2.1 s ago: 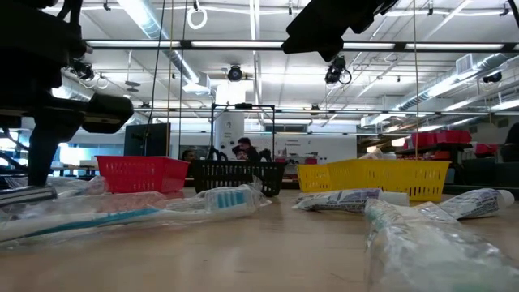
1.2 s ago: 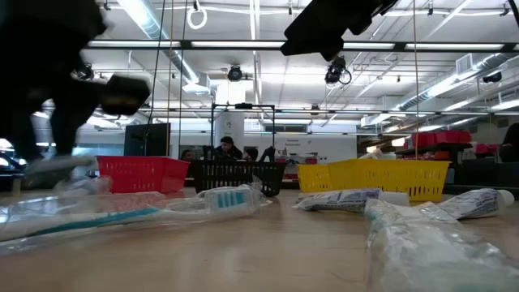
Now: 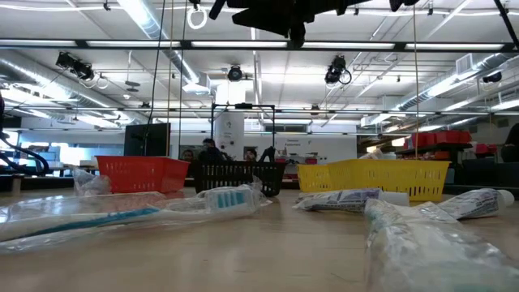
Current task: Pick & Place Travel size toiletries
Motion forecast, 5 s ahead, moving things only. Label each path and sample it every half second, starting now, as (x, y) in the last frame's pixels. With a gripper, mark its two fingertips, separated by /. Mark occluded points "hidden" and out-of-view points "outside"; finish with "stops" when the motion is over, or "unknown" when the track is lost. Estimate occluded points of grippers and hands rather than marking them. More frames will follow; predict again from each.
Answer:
dark razor: (221, 2) (219, 5) (218, 6) (224, 9) (231, 12) (277, 44) (348, 96) hidden hidden hidden hidden
robot's left gripper: outside outside outside outside outside (239, 20)/(240, 16) (237, 26)/(238, 23) (237, 26)/(238, 23) (237, 27)/(237, 24) (237, 27)/(237, 24) (233, 35)/(234, 32)
robot's right gripper: (228, 2)/(233, 18) outside/(230, 10) outside outside (227, 4)/(228, 8) (270, 47)/(271, 50) (358, 112)/(358, 112) (392, 142)/(392, 142) (401, 161)/(401, 160) (402, 172)/(400, 170) (380, 161)/(379, 158)

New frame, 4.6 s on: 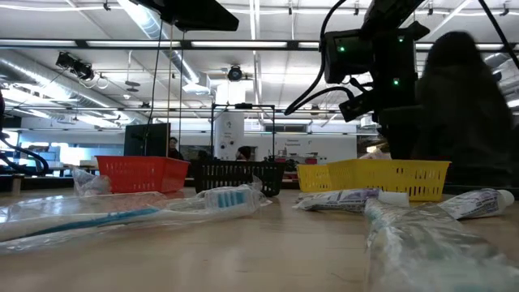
small white toiletry bottle: (234, 197) (234, 197) (234, 197) (234, 197) (234, 197) (234, 197) (238, 197) (208, 160) (161, 133) hidden hidden
robot's left gripper: (237, 27)/(237, 24) (233, 36)/(233, 33) (226, 50)/(225, 47) (216, 61)/(213, 50) (213, 140)/(204, 135) (209, 203)/(194, 207) (209, 213)/(205, 217) (182, 166)/(180, 168) (145, 116)/(145, 116) (132, 165)/(131, 166) (136, 178)/(135, 180)
robot's right gripper: (399, 172)/(398, 169) (375, 151)/(375, 149) (326, 116)/(327, 124) (292, 95)/(288, 107) (276, 82)/(275, 95) (272, 80)/(273, 92) stops

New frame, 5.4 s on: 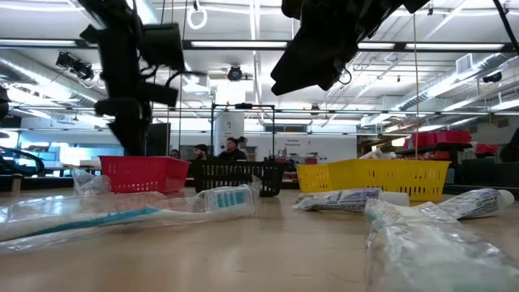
white toothpaste tube: hidden hidden hidden hidden hidden hidden hidden hidden hidden (77, 144) (224, 117)
robot's left gripper: (139, 160)/(136, 161) (176, 106)/(172, 103) (174, 96)/(166, 90) (51, 50)/(7, 31) outside outside outside outside outside (106, 150)/(89, 154) (232, 117)/(233, 117)
robot's right gripper: (274, 79)/(275, 92) (292, 83)/(292, 100) (296, 85)/(295, 99) (297, 84)/(295, 100) (296, 85)/(295, 98) (293, 82)/(293, 95) (292, 82)/(291, 93) stops

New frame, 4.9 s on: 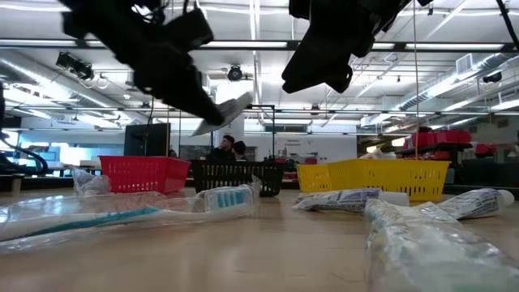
white toothpaste tube: (222, 114) (233, 128) (234, 144) (236, 157) hidden hidden hidden hidden hidden hidden hidden
wrapped blue and white toothbrush: (126, 215) (126, 215) (126, 215) (126, 215) (126, 215) (126, 215) (128, 212) (148, 191) (178, 158) (234, 124) (319, 103)
robot's left gripper: (221, 121)/(221, 121) (233, 131)/(235, 131) (233, 148)/(233, 148) (236, 162)/(236, 162) (230, 169)/(230, 170) (238, 127)/(239, 125) (221, 83)/(219, 77) stops
robot's right gripper: (286, 80)/(287, 90) (292, 85)/(292, 95) (291, 85)/(290, 94) (276, 76)/(277, 86) (228, 119)/(229, 130) (212, 146)/(210, 159) (219, 173)/(214, 180) (223, 221)/(217, 217) (222, 211)/(219, 210) (297, 118)/(292, 120) (363, 100)/(361, 100)

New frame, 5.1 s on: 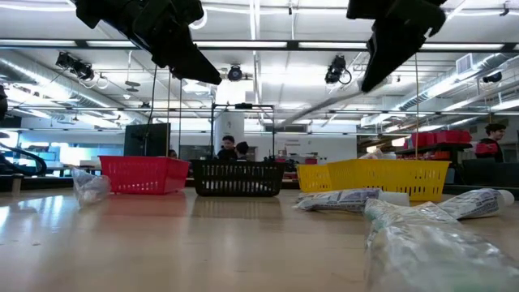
wrapped blue and white toothbrush: (332, 101) (345, 122) (347, 142) (346, 156) (348, 161) (350, 165) (350, 166) (350, 166) (350, 166) hidden hidden
robot's right gripper: (363, 92)/(362, 93) (366, 112)/(368, 111) (357, 134)/(360, 133) (354, 152)/(359, 149) (351, 152)/(359, 147) (335, 123)/(341, 125) (331, 101)/(328, 112) (323, 128)/(315, 136) (330, 188)/(328, 186) (348, 201)/(342, 198) (346, 199)/(344, 199)

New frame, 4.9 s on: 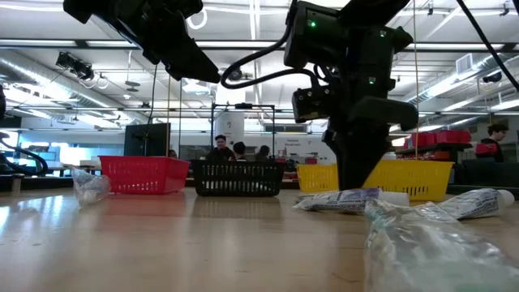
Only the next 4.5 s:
small silvery toiletry tube: (328, 198) (295, 173) (262, 148) (237, 128) (230, 119) (226, 124) (206, 135) (177, 147) (159, 154) hidden
robot's left gripper: (219, 79)/(216, 72) (219, 84)/(215, 76) (222, 115)/(220, 109) (230, 116)/(226, 106) (228, 117)/(225, 111) (225, 118)/(224, 115) (196, 123)/(196, 121) (150, 123)/(152, 123) (158, 159)/(160, 159) (158, 165)/(160, 166)
robot's right gripper: (348, 200)/(346, 199) (329, 185)/(327, 185) (280, 152)/(279, 151) (249, 132)/(249, 131) (238, 123)/(239, 122) (234, 120)/(236, 120) (250, 135)/(257, 132) (249, 135)/(257, 131) stops

